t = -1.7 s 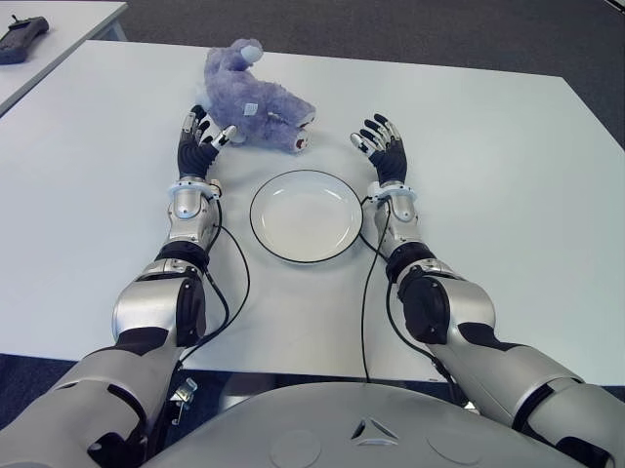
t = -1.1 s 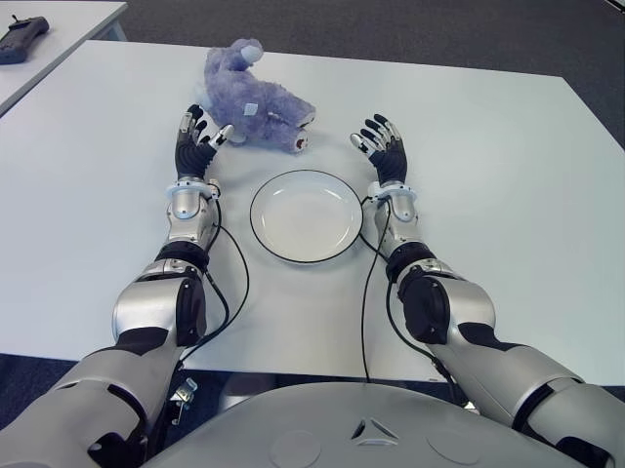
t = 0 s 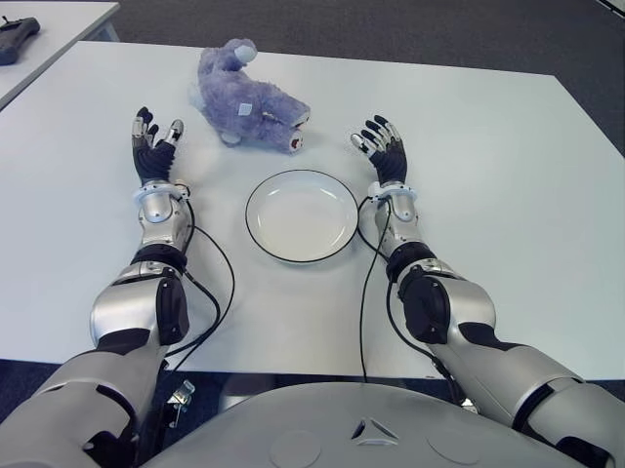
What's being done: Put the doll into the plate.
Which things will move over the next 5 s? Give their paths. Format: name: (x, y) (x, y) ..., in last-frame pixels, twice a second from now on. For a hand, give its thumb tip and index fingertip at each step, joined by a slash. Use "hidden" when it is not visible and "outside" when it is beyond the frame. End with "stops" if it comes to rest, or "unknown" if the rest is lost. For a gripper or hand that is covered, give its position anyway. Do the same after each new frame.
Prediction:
left robot hand: (179, 122)/(154, 126) (183, 124)/(153, 125) (192, 127)/(163, 117) (201, 118)/(178, 93) (195, 99)/(173, 65) (186, 75)/(162, 35) (190, 77)/(172, 34) (201, 92)/(191, 48) (219, 105)/(212, 63) (237, 116)/(231, 73) (255, 119)/(251, 77)

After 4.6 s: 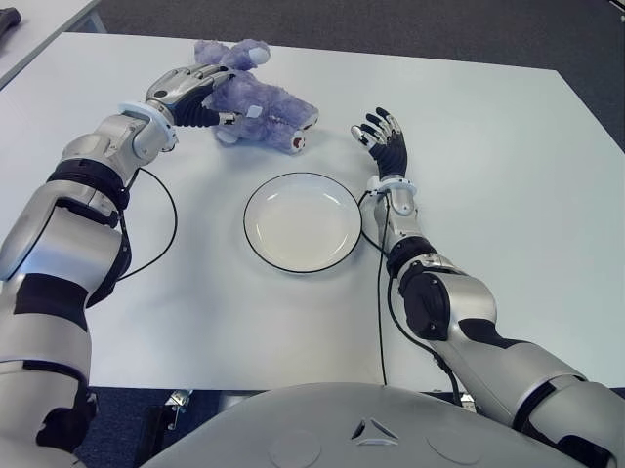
purple plush doll: (250, 98) (254, 100) (259, 101) (257, 103) (252, 102) (243, 100) stops
left robot hand: (240, 118)/(234, 75) (259, 119)/(255, 77) (272, 115)/(276, 75) (268, 108)/(275, 88) (260, 108)/(269, 89) (251, 102)/(260, 83) (245, 98)/(253, 78) (245, 96)/(253, 74) (252, 91)/(260, 64) (262, 88)/(266, 50) (273, 86)/(271, 34)

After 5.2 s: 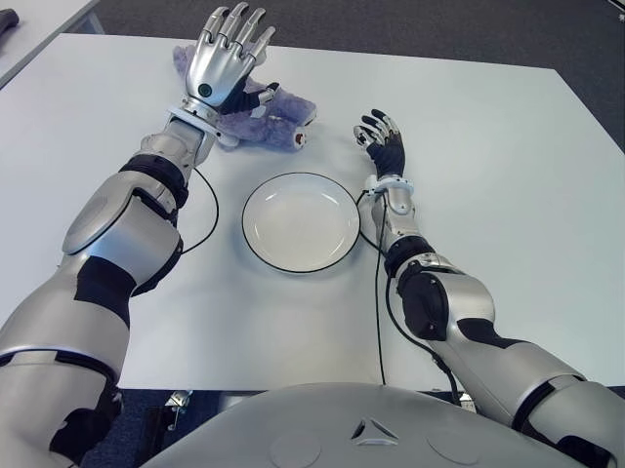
left robot hand: (276, 86)/(272, 28) (269, 88)/(263, 33) (256, 95)/(247, 44) (245, 89)/(232, 40) (238, 85)/(222, 38) (241, 87)/(226, 43) (254, 89)/(240, 48) (275, 92)/(261, 53) (294, 97)/(276, 65) (290, 97)/(273, 66) (276, 95)/(266, 67)

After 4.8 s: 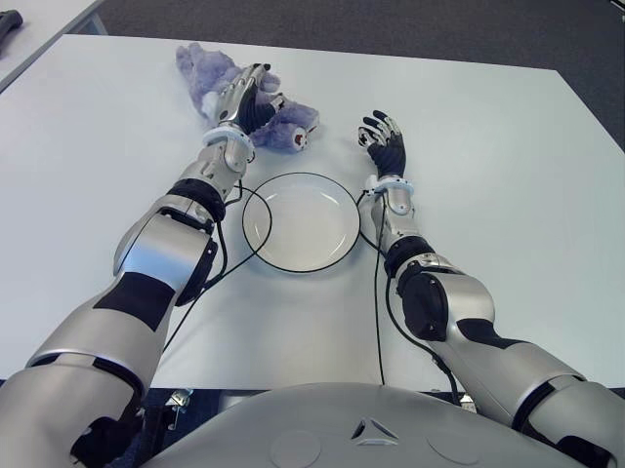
purple plush doll: (243, 102) (243, 105) (238, 106) (218, 115) (215, 117) stops
left robot hand: (282, 97)/(269, 66) (265, 92)/(262, 69) (263, 105)/(266, 84) (248, 110)/(252, 96) (245, 107)/(249, 94) (250, 112)/(254, 97) (254, 118)/(259, 101) (259, 124)/(263, 104) (264, 134)/(266, 105) (267, 143)/(268, 108) (265, 148)/(267, 117)

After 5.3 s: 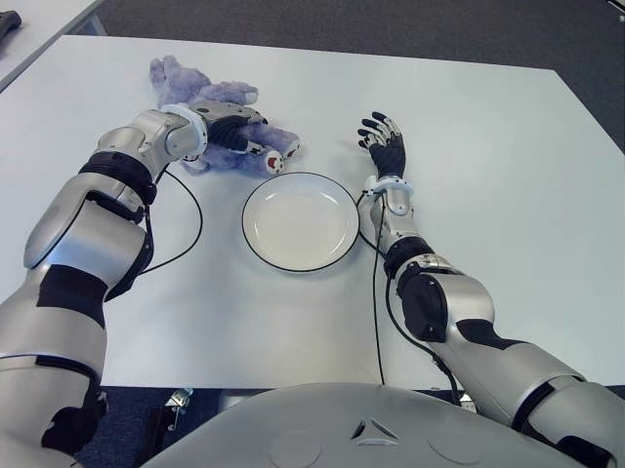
purple plush doll: (217, 121) (216, 122) (208, 121) (196, 122) (193, 122) (192, 122) (188, 118) (186, 110) (192, 98) (200, 85) (221, 70)
left robot hand: (264, 151)/(266, 122) (260, 149)/(262, 124) (255, 145)/(258, 126) (247, 140)/(251, 124) (245, 139)/(250, 124) (241, 136)/(245, 119) (236, 124)/(240, 106) (234, 109)/(238, 92) (238, 91)/(242, 73) (243, 72)/(247, 53) (258, 55)/(264, 34)

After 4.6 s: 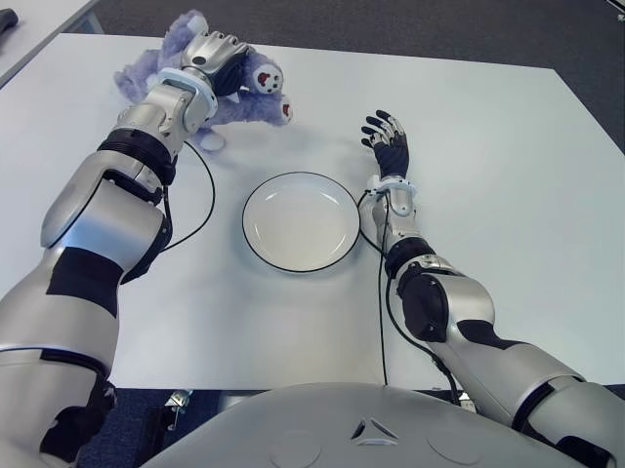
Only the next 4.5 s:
purple plush doll: (202, 83) (226, 66) (248, 51) (268, 34) (287, 22) (322, 28) (340, 112) (350, 156) stops
left robot hand: (244, 68)/(248, 49) (262, 52)/(268, 30) (278, 32)/(284, 10) (288, 12)/(293, 0) outside outside outside (326, 28)/(345, 31) (309, 48)/(328, 49) (303, 63)/(321, 61)

